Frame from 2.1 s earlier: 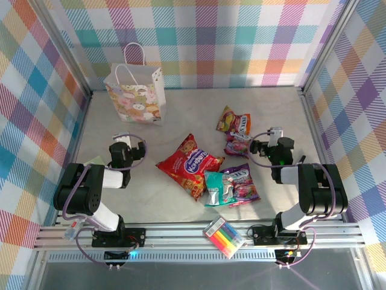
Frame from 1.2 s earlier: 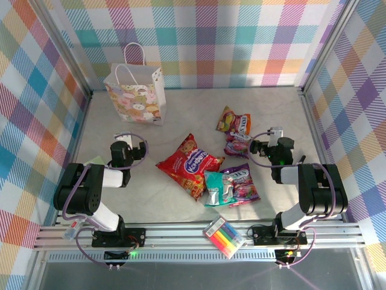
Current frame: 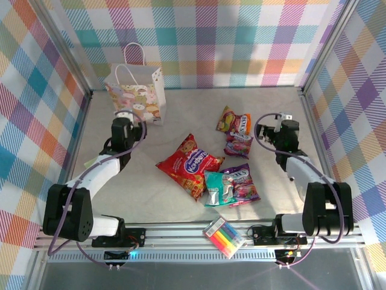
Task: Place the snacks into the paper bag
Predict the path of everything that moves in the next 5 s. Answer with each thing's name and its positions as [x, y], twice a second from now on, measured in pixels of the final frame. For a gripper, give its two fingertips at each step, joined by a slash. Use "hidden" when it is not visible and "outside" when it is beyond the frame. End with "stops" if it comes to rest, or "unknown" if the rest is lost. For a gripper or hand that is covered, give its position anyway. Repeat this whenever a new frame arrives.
large red snack bag: [191, 166] [191, 166] [191, 166] [191, 165] [194, 161] [192, 144] [192, 137] stops
teal snack packet: [219, 188] [219, 188] [219, 188] [219, 188] [219, 188] [218, 188] [218, 188] [218, 188] [217, 188] [215, 186] [206, 172]
robot's left gripper: [124, 124]/[141, 123] [142, 131]/[155, 132] [153, 158]/[164, 159] [173, 181]/[182, 184] [183, 181]/[193, 183] [187, 161]/[197, 163] [194, 152]/[204, 155] [207, 175]/[215, 180] [217, 191]/[223, 196] [210, 184]/[217, 188] [199, 169]/[207, 173]
robot's right gripper: [261, 126]/[282, 128] [264, 133]/[286, 139] [259, 149]/[282, 154] [253, 154]/[276, 159] [250, 156]/[272, 160] [249, 156]/[271, 161] [247, 157]/[269, 161] [247, 155]/[268, 160] [248, 151]/[270, 155] stops

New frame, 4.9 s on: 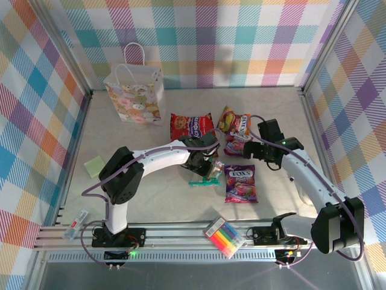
patterned paper bag: [136, 94] [136, 94] [136, 94] [136, 94] [136, 94] [136, 94] [136, 94] [136, 97] [138, 110] [137, 127] [136, 138]
robot's left gripper: [198, 169]/[206, 173] [190, 140]/[202, 144] [155, 120]/[171, 123] [135, 103]/[145, 101] [129, 80]/[137, 78] [128, 78]/[135, 76] [132, 76]/[135, 76] [132, 78]/[133, 78] [129, 91]/[130, 91] [124, 109]/[125, 109] [130, 124]/[131, 124]
robot's right gripper: [248, 152]/[271, 155] [244, 144]/[266, 148] [242, 136]/[264, 138] [240, 131]/[261, 134] [238, 129]/[259, 131] [236, 126]/[258, 129] [235, 126]/[256, 130] [235, 126]/[256, 129] [233, 128]/[254, 131] [231, 130]/[251, 134] [229, 132]/[249, 136]

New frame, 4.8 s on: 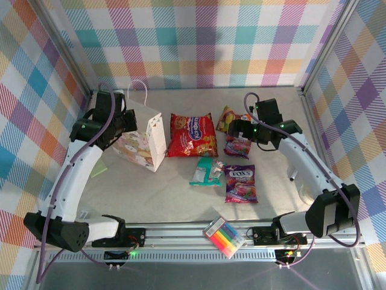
patterned paper bag: [137, 134] [135, 144] [134, 150] stops
robot's left gripper: [128, 119]/[129, 119] [127, 138]/[127, 138] [124, 148]/[133, 146] [115, 150]/[126, 146] [120, 153]/[134, 147] [117, 158]/[130, 150] [117, 154]/[130, 147] [118, 159]/[131, 152] [118, 162]/[130, 155] [118, 159]/[130, 151] [114, 157]/[127, 149]
robot's right gripper: [231, 131]/[251, 135] [225, 135]/[245, 139] [222, 137]/[242, 140] [219, 137]/[240, 138] [219, 135]/[239, 134] [219, 134]/[239, 132] stops

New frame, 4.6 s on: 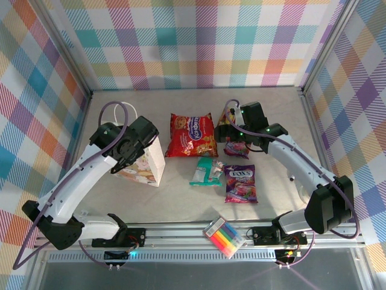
patterned paper bag: [133, 152] [132, 153] [131, 153] [131, 153] [144, 154] [146, 155] [147, 144] [149, 138] stops
robot's left gripper: [118, 158]/[130, 151] [114, 157]/[127, 148] [115, 155]/[128, 147] [118, 157]/[123, 153] [123, 155]/[124, 154] [129, 146]/[129, 146] [132, 136]/[132, 136] [133, 131]/[134, 131] [134, 130]/[135, 129] [136, 129]/[136, 129] [137, 130]/[138, 130]
robot's right gripper: [216, 134]/[236, 132] [216, 134]/[236, 132] [216, 135]/[235, 133] [216, 135]/[235, 133] [216, 135]/[236, 133] [220, 137]/[240, 135] [223, 139]/[244, 138] [223, 138]/[245, 136] [218, 137]/[238, 136] [209, 135]/[227, 136] [199, 129]/[216, 130]

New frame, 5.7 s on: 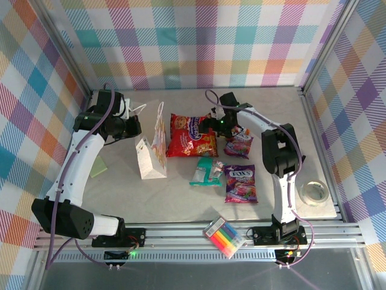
large red snack bag: [192, 136] [192, 136] [192, 136] [193, 135] [194, 135] [197, 135] [201, 133] [207, 128] [209, 116] [211, 104] [213, 95]
robot's left gripper: [137, 130]/[138, 130] [137, 131]/[138, 130] [138, 131]/[139, 131] [138, 132]/[140, 131] [138, 132]/[139, 132] [132, 134]/[141, 132] [125, 128]/[136, 124] [121, 121]/[131, 118] [122, 117]/[131, 113] [120, 110]/[126, 107] [120, 116]/[130, 111]
robot's right gripper: [200, 133]/[216, 136] [199, 134]/[214, 138] [198, 137]/[213, 142] [200, 137]/[212, 142] [204, 139]/[209, 141] [208, 138]/[211, 139] [211, 135]/[214, 135] [215, 128]/[218, 128] [215, 119]/[218, 119] [215, 108]/[218, 108] [216, 91]/[220, 91]

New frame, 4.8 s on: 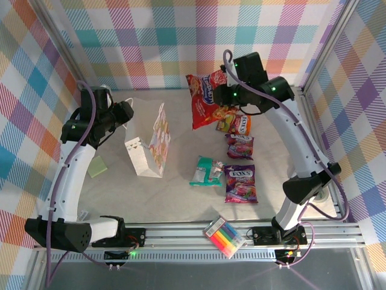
patterned paper bag: [148, 137] [148, 137] [151, 137] [162, 137] [165, 137] [168, 138] stops
large red snack bag: [212, 97] [214, 91] [215, 85] [215, 80] [220, 72] [226, 65] [212, 71] [199, 77] [195, 84] [191, 95] [188, 103]
robot's left gripper: [120, 114]/[128, 109] [123, 124]/[133, 119] [134, 131]/[135, 130] [146, 132]/[147, 132] [150, 133]/[152, 132] [148, 133]/[155, 131] [145, 129]/[152, 127] [146, 133]/[151, 131] [149, 132]/[154, 131] stops
robot's right gripper: [215, 97]/[219, 96] [218, 90]/[222, 89] [218, 85]/[222, 84] [218, 81]/[222, 81] [225, 76]/[229, 75] [227, 68]/[231, 68] [221, 69]/[224, 69] [204, 78]/[207, 78] [198, 83]/[202, 83] [191, 91]/[194, 92] [187, 100]/[191, 100]

